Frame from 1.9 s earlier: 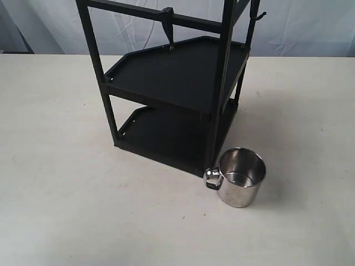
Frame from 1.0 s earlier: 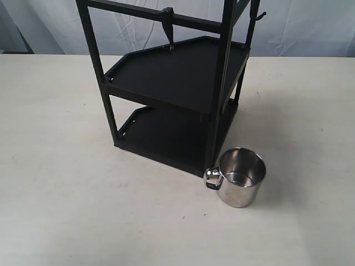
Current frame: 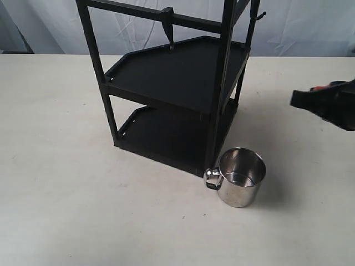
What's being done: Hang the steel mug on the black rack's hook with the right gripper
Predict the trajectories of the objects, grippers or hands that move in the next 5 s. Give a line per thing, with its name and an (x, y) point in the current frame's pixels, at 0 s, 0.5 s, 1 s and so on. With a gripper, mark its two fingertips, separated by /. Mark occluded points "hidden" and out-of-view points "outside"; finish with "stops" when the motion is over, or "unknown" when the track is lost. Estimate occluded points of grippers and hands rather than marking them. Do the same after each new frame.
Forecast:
steel mug: (239, 177) (239, 177) (239, 177) (239, 177) (244, 186) (212, 157) (182, 116) (161, 79) (184, 75) (185, 92) (186, 84)
robot's right gripper: (324, 92)/(324, 92) (349, 123)/(349, 123) (282, 144)/(283, 144) (257, 165)/(284, 165) (262, 185)/(264, 186) (224, 177)/(226, 178) (165, 142)/(167, 144) (178, 103)/(180, 105) (203, 93)/(204, 95) (202, 116)/(204, 118) (195, 113)/(196, 116)

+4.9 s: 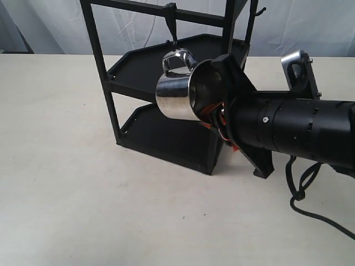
steel mug: (187, 89) (181, 66) (180, 72) (179, 77) (178, 81) (173, 79) (165, 79) (151, 82) (132, 91) (146, 92) (159, 92)
robot's right gripper: (201, 115)/(202, 117) (197, 94)/(198, 96) (193, 105)/(194, 107) (192, 103)/(193, 106) (197, 108)/(198, 110) (191, 110)/(192, 113) (178, 99)/(180, 102) (153, 125)/(155, 127) (154, 111)/(156, 113) (143, 118)/(145, 121) (165, 120)/(165, 123)

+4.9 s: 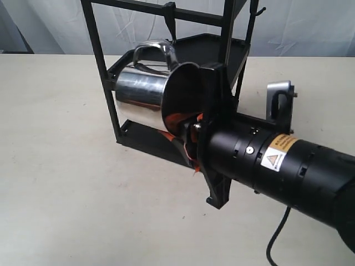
steel mug: (158, 93) (163, 86) (168, 79) (166, 86) (173, 83) (165, 82) (168, 83) (169, 83) (169, 79) stops
robot's right gripper: (163, 119)/(164, 122) (163, 116)/(163, 119) (163, 105)/(162, 108) (164, 109)/(163, 111) (172, 100)/(168, 114) (177, 83)/(168, 113) (171, 88)/(164, 118) (169, 97)/(165, 128) (147, 91)/(145, 119) (146, 93)/(146, 94) (153, 85)/(153, 85)

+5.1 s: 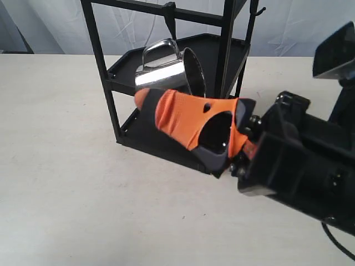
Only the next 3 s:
robot's right gripper: (150, 95)/(150, 95) (269, 43)/(269, 43) outside outside outside outside outside

